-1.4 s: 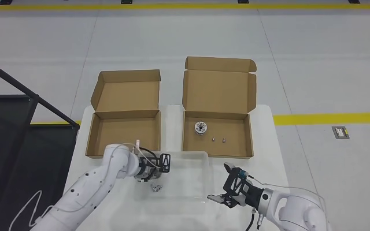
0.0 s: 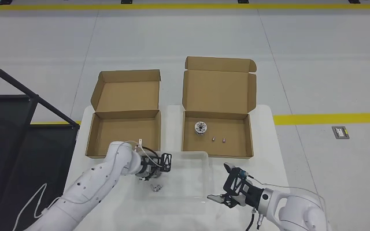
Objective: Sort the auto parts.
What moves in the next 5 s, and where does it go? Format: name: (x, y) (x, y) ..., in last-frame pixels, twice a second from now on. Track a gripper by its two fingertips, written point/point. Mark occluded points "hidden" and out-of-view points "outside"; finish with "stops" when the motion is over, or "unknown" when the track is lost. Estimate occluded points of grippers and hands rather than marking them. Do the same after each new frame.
round metal flange: (155, 174) (141, 159) (127, 144) (117, 137) (116, 135) (118, 135) (120, 136) stops
robot's left gripper: (157, 169)/(156, 175) (156, 162)/(156, 169) (128, 141)/(131, 148) (117, 138)/(121, 144) (114, 130)/(118, 135) (116, 131)/(120, 136) (119, 134)/(122, 137) (110, 123)/(126, 140) (115, 115)/(129, 135) (131, 122)/(140, 153) (144, 151)/(143, 194)

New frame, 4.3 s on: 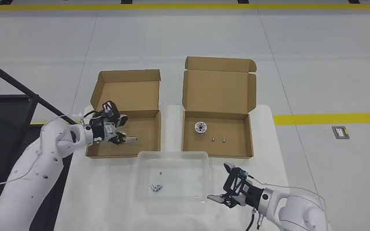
robot's left gripper: (125, 117)/(136, 141) (143, 142)/(143, 184) (144, 152)/(143, 195) (146, 163)/(151, 202) (153, 165)/(160, 194) (160, 175)/(164, 194) (160, 177)/(165, 192) (159, 179)/(164, 192) (158, 182)/(162, 193) (163, 179)/(164, 181) (157, 158)/(157, 159)

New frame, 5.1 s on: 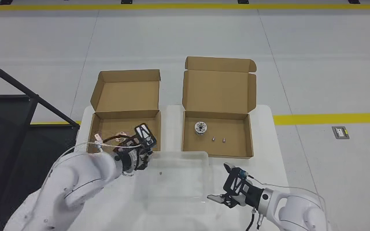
small silver bolts: hidden (124, 130) (119, 129) (126, 131) (127, 131) (133, 134) (139, 136) stops
robot's left gripper: (152, 150)/(153, 151) (123, 127)/(124, 128) (120, 131)/(121, 132) (132, 132)/(133, 133) (128, 131)/(129, 132) (137, 133)/(138, 134) (140, 134)/(141, 135) (138, 131)/(145, 136) (132, 115)/(151, 131) (128, 102)/(141, 119) (124, 122)/(124, 122)

